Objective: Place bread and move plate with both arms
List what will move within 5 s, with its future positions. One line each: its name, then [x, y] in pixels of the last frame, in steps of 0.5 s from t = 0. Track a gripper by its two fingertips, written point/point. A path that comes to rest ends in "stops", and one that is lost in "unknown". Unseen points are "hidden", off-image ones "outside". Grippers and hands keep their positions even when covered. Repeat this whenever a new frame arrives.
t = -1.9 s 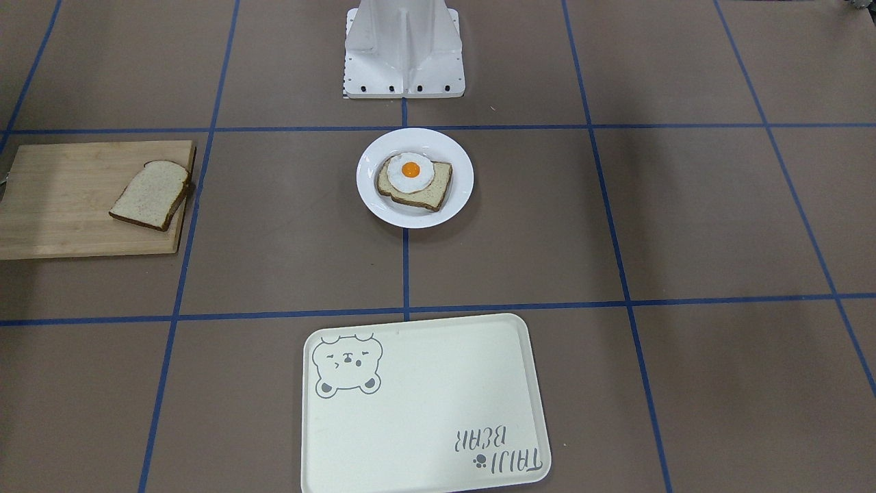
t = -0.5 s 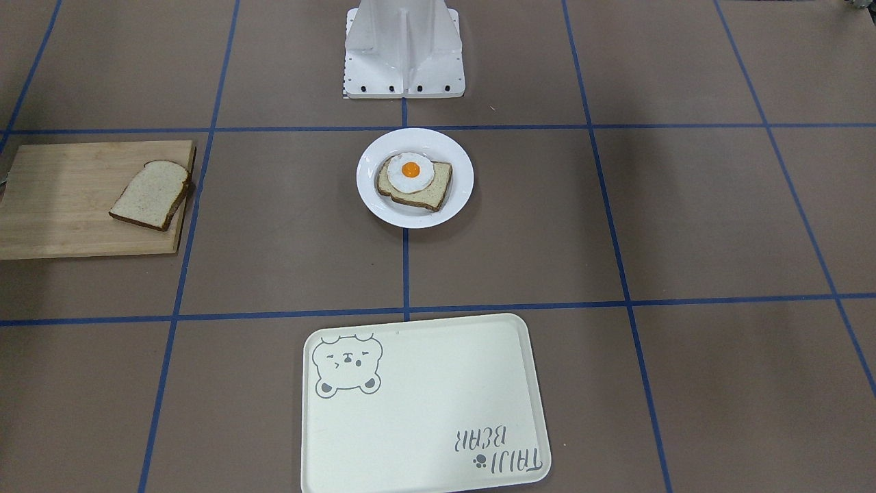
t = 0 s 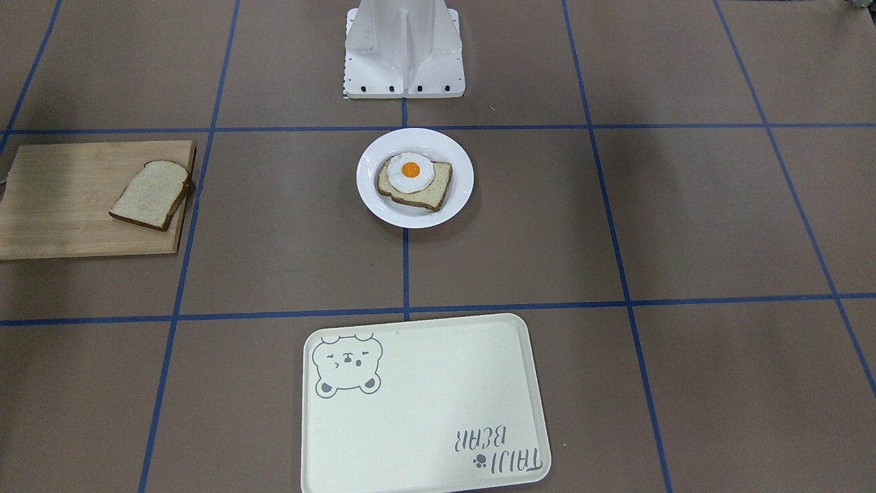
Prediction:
robot's right gripper: outside [10, 179]/outside [77, 173]/[37, 173] [114, 164]/[82, 168] [139, 174]/[105, 175] [143, 176]/[111, 177] [146, 182]/[121, 182] [146, 185]/[121, 185] [144, 185]/[126, 186] stops

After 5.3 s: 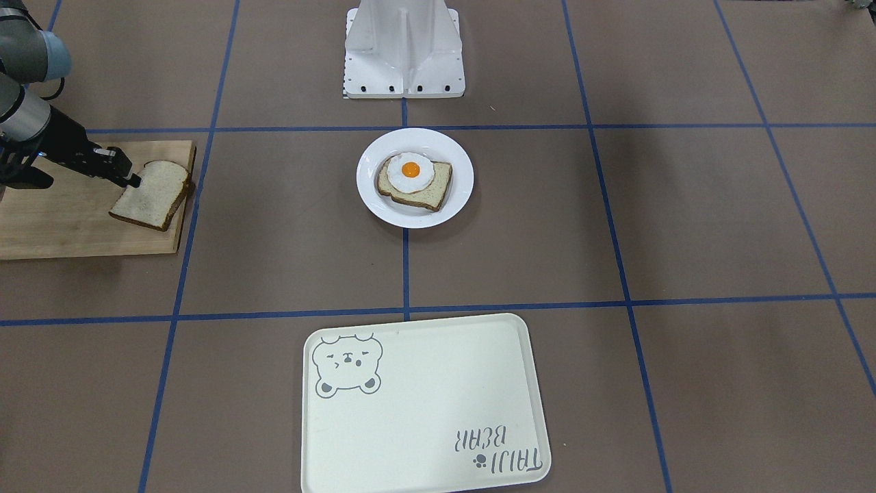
plain bread slice: [152, 194] [152, 194] [154, 193] [219, 184] [298, 172] [371, 162] [386, 164] [400, 166] [414, 169] stops
robot's right gripper: [139, 185]/[128, 185] [140, 186]/[130, 186] [136, 183]/[134, 183] [136, 172]/[135, 172] [213, 180]/[212, 181] [351, 152]/[350, 153] [398, 140]/[397, 141] [395, 153]/[394, 153] [390, 165]/[389, 166] [408, 163]/[389, 171] [377, 166]/[335, 180]

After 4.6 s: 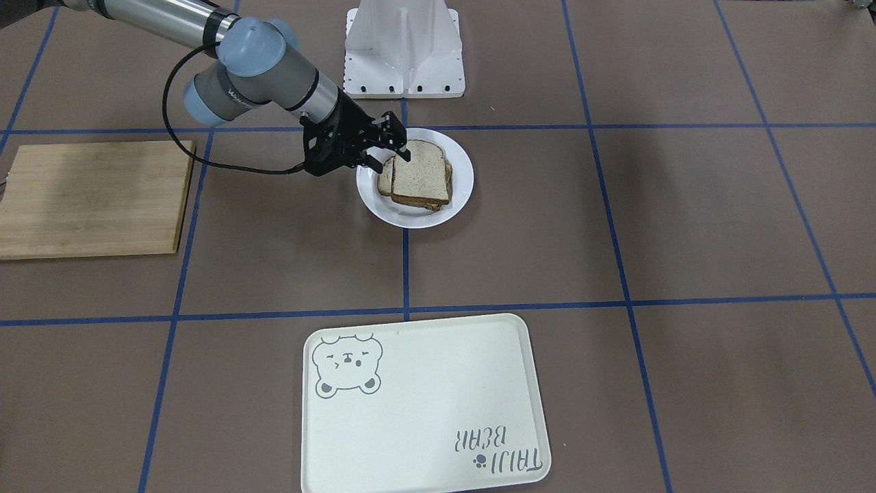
robot's left gripper: outside outside/[875, 216] [731, 248]/[690, 252] [585, 238]/[552, 236] [511, 215]/[483, 206] [486, 193]/[459, 181] [475, 185]/[450, 174] [474, 186]/[450, 176] [465, 183]/[448, 177] [457, 182]/[451, 180] [451, 176]/[449, 176]
robot's right gripper: [406, 162]/[378, 174] [358, 176]/[315, 187] [280, 220]/[235, 220] [218, 239]/[172, 239] [196, 241]/[148, 242] [198, 240]/[151, 241] [203, 238]/[156, 240] stops

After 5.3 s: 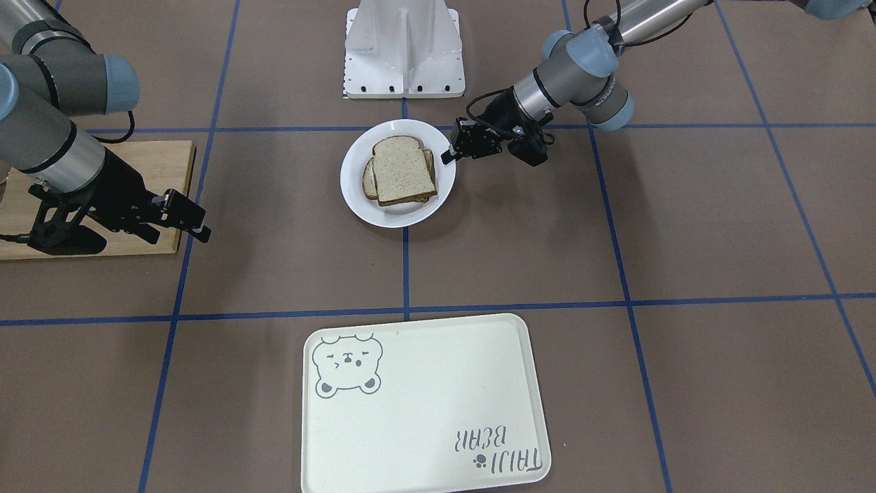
plain bread slice: [402, 170] [396, 193] [401, 259] [405, 324] [412, 363] [427, 401] stops
white round plate: [398, 174] [392, 197] [397, 262] [401, 327] [408, 365] [422, 405] stops
bread slice with fried egg: [398, 177] [394, 199] [398, 263] [403, 328] [409, 365] [420, 404] stops
robot's left gripper: [443, 164]/[442, 164] [430, 154]/[428, 153] [427, 188]/[425, 187] [442, 280]/[441, 280] [448, 346]/[447, 347] [452, 356]/[450, 361] [477, 310]/[453, 330] [575, 267]/[534, 276] [701, 271]/[649, 275] [805, 279]/[748, 287] outside/[856, 251]
robot's right gripper: [206, 238]/[159, 240] [204, 238]/[157, 240] [190, 241]/[142, 242] [156, 247]/[105, 250] [144, 249]/[93, 251] [144, 249]/[92, 251] [126, 251]/[73, 256] [49, 263]/outside outside outside outside

